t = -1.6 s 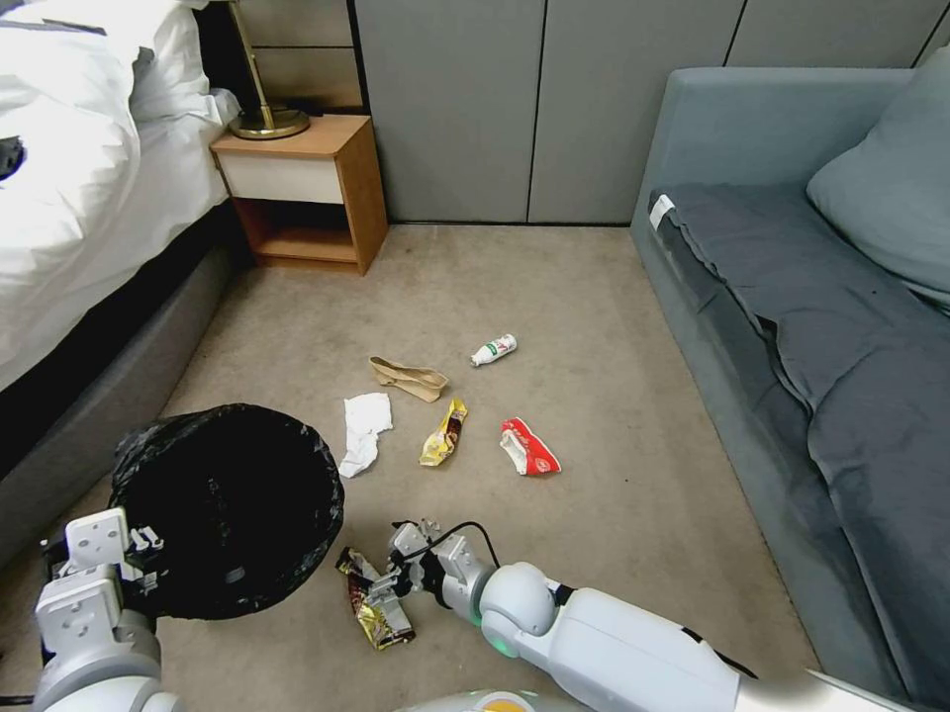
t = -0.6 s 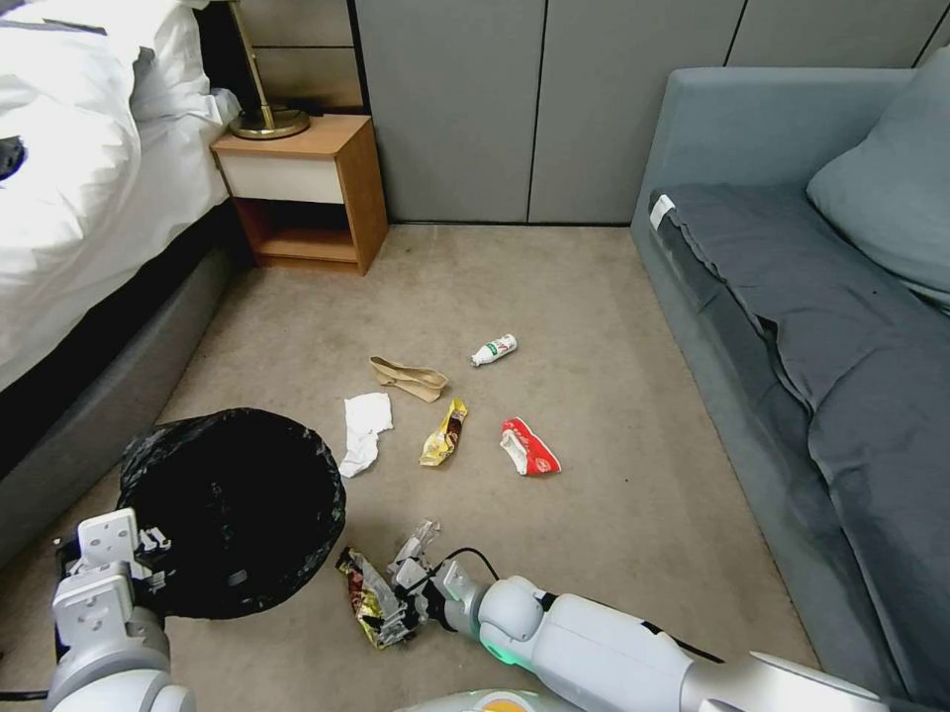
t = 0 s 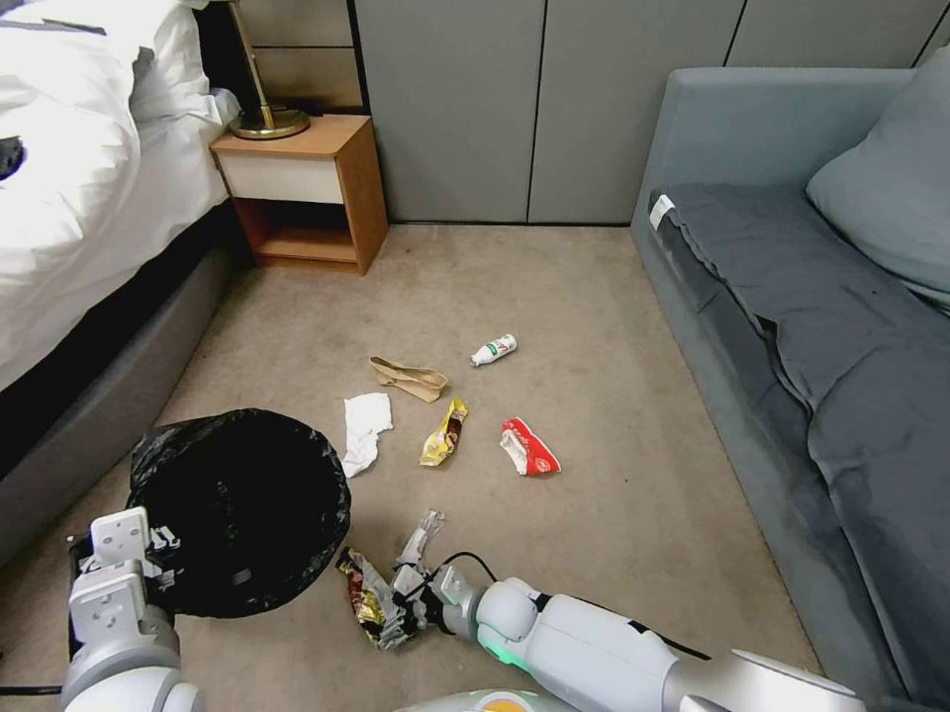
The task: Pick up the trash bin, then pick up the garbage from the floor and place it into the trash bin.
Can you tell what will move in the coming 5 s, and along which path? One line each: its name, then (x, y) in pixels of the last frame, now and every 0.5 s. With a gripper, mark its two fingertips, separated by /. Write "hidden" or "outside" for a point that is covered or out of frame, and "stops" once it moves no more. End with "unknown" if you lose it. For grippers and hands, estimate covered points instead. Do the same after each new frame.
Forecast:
brown and gold foil wrapper: (374, 599) (372, 602) (369, 586) (368, 500) (366, 414) (362, 334) (263, 345) (216, 485) (232, 514) (259, 538) (276, 550)
robot's left gripper: (134, 512)/(135, 512) (130, 514)/(132, 514) (130, 515)/(132, 514) (133, 518)/(135, 518) (138, 520)/(140, 519) (132, 525)/(134, 524) (139, 525)/(140, 524) (136, 526)/(137, 525) (140, 523)/(141, 522) (143, 524)/(145, 523) (149, 524)/(151, 523)
robot's right gripper: (392, 574)/(361, 630) (379, 590)/(359, 627) (373, 604)/(370, 608) (357, 568)/(357, 569) (357, 420)/(356, 420) (384, 290)/(384, 290) (230, 392)/(229, 392) (227, 513)/(227, 514) (255, 526)/(250, 534) (270, 505)/(237, 556) (283, 470)/(226, 556)

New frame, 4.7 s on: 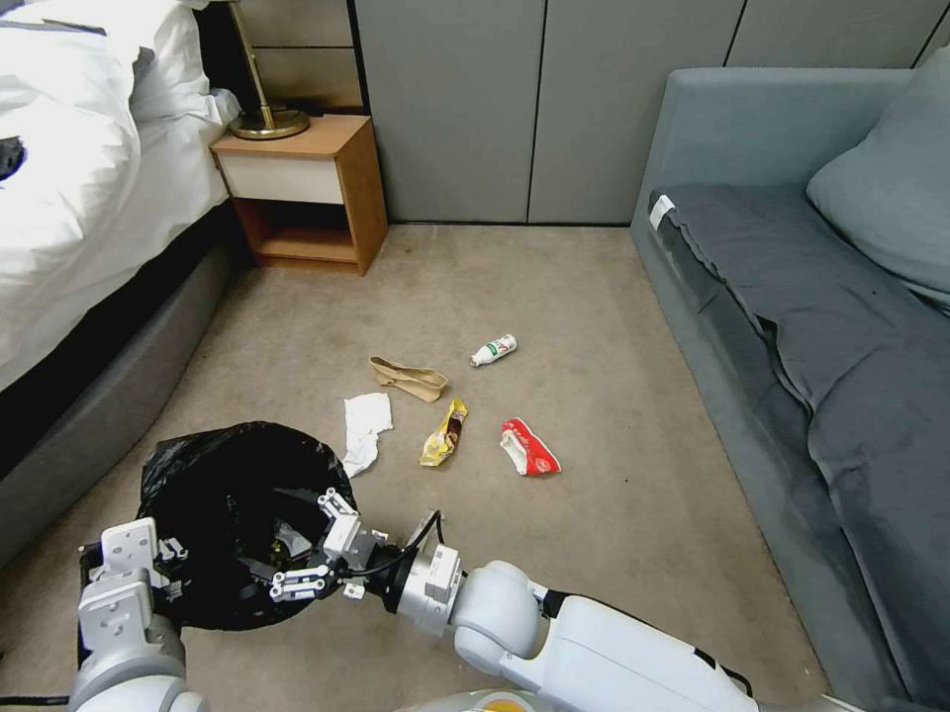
robot's right gripper: (278, 492)/(233, 561) (280, 422)/(217, 508) (426, 292)/(349, 339) (521, 386)/(459, 416) (504, 449)/(452, 469) (470, 504)/(422, 524) (458, 520)/(411, 542) (462, 517)/(417, 538) (444, 516)/(418, 530) (430, 526)/(427, 528) (432, 516)/(432, 517)

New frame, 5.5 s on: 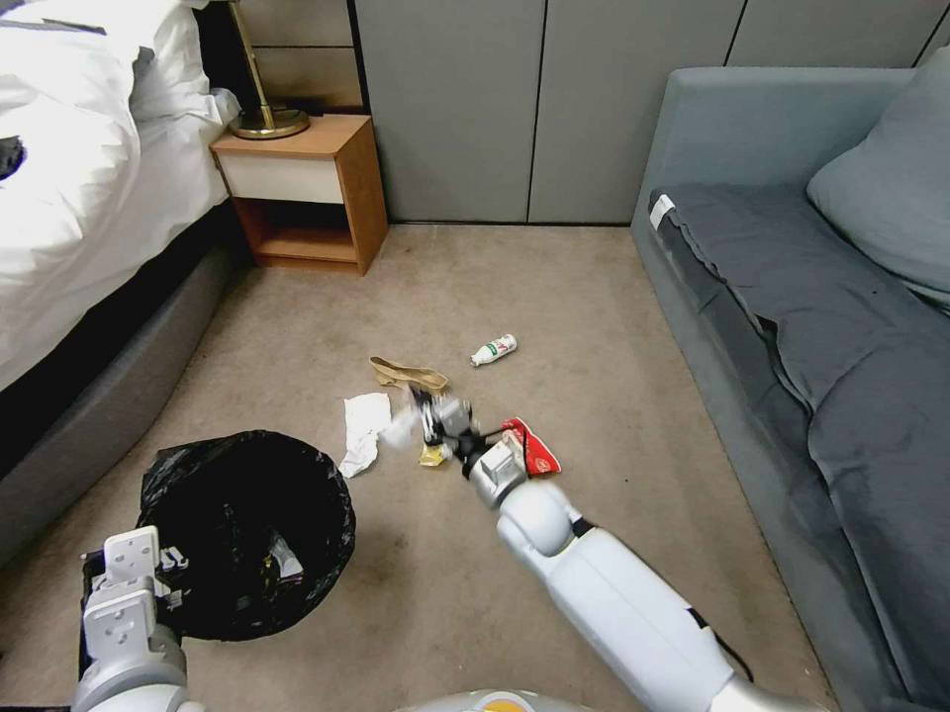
clear plastic wrapper: (405, 420) (307, 400) (273, 524) (294, 518) (300, 527) stops
red and white wrapper: (530, 448) (530, 448) (530, 448) (530, 448) (530, 448) (530, 448) (530, 448) (530, 448) (530, 455) (532, 484) (538, 552)
yellow snack wrapper: (444, 433) (444, 433) (444, 433) (444, 433) (444, 433) (444, 433) (444, 433) (444, 433) (443, 441) (441, 468) (436, 533)
robot's right gripper: (408, 377)/(408, 377) (289, 359)/(289, 359) (253, 482)/(253, 483) (265, 473)/(251, 501) (267, 446)/(230, 523) (292, 340)/(224, 427) (517, 307)/(443, 344) (573, 396)/(508, 417) (591, 384)/(529, 398) (603, 379)/(540, 392) (602, 379)/(539, 394)

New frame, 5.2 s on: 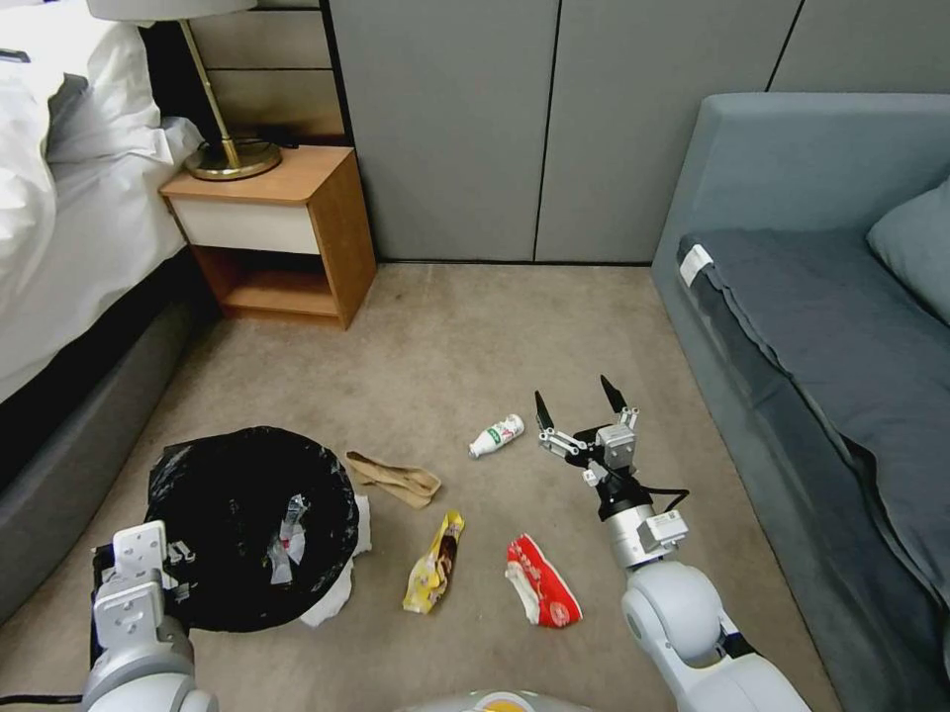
red and white wrapper: (542, 584) (542, 584) (542, 584) (540, 584) (539, 584) (537, 584) (530, 579) (512, 525) (396, 424) (242, 458) (260, 499)
robot's right gripper: (600, 380)/(537, 396) (581, 433)/(525, 458) (564, 494)/(515, 522) (544, 530)/(502, 561) (542, 557)/(504, 591) (534, 566)/(507, 590) (524, 566)/(516, 573) (506, 519)/(506, 519) (370, 393)/(369, 393) (222, 478)/(222, 479) (258, 501)/(258, 501)

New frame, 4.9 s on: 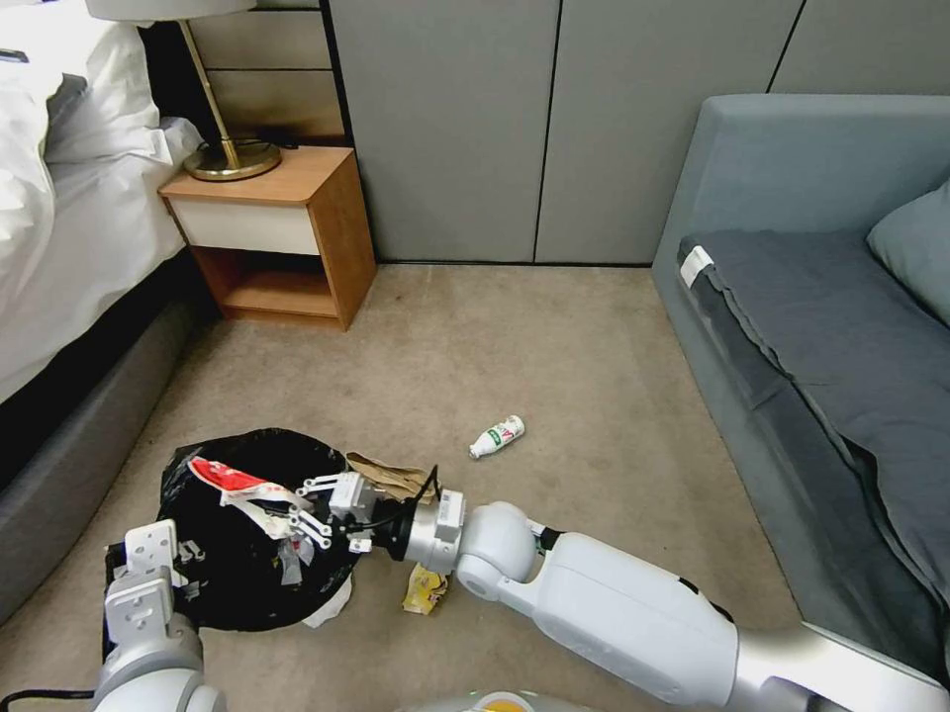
red and white wrapper: (254, 497) (280, 514) (274, 548) (234, 557) (230, 561) (220, 562) stops
robot's right gripper: (248, 498)/(248, 498) (278, 488)/(266, 512) (287, 472)/(254, 541) (296, 450)/(253, 531) (340, 318)/(272, 390) (509, 366)/(446, 406) (519, 429)/(463, 451) (470, 482)/(418, 500) (470, 542)/(421, 563) (464, 549)/(416, 571) (460, 546)/(419, 566)

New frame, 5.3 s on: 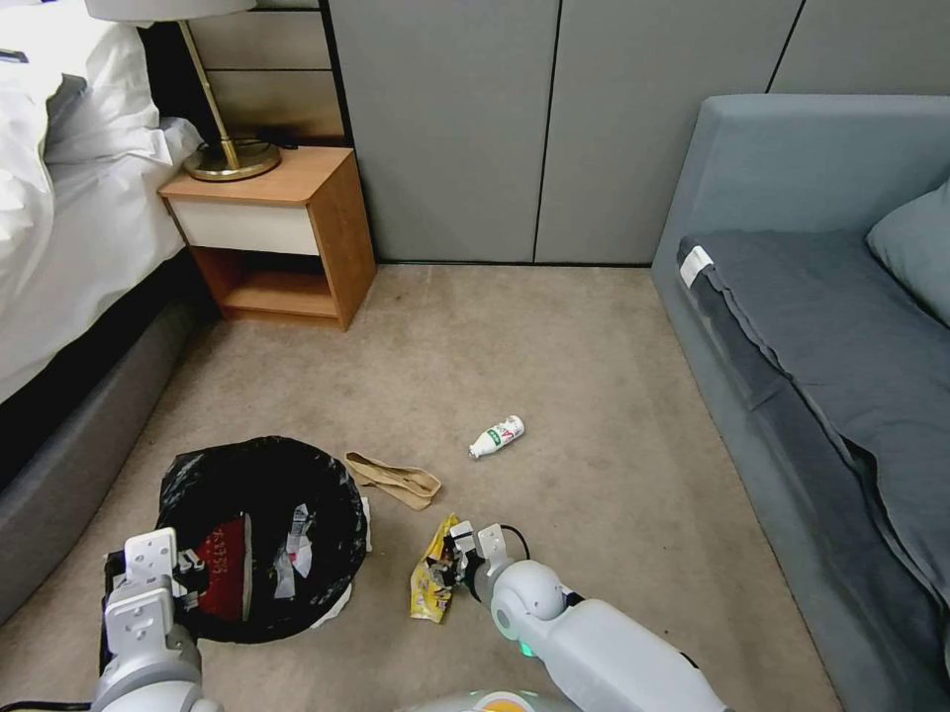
yellow snack wrapper: (435, 570) (441, 555) (432, 514) (351, 414) (248, 474) (265, 512) (282, 551) (295, 571) (301, 565) (307, 559) (312, 556)
robot's right gripper: (455, 550)/(431, 561) (450, 552)/(450, 552) (443, 501)/(442, 501) (327, 367)/(327, 368) (239, 469)/(239, 470) (276, 482)/(276, 483) (285, 472)/(262, 511) (303, 458)/(257, 540) (318, 348)/(247, 427) (499, 348)/(432, 380) (498, 398)/(437, 428)

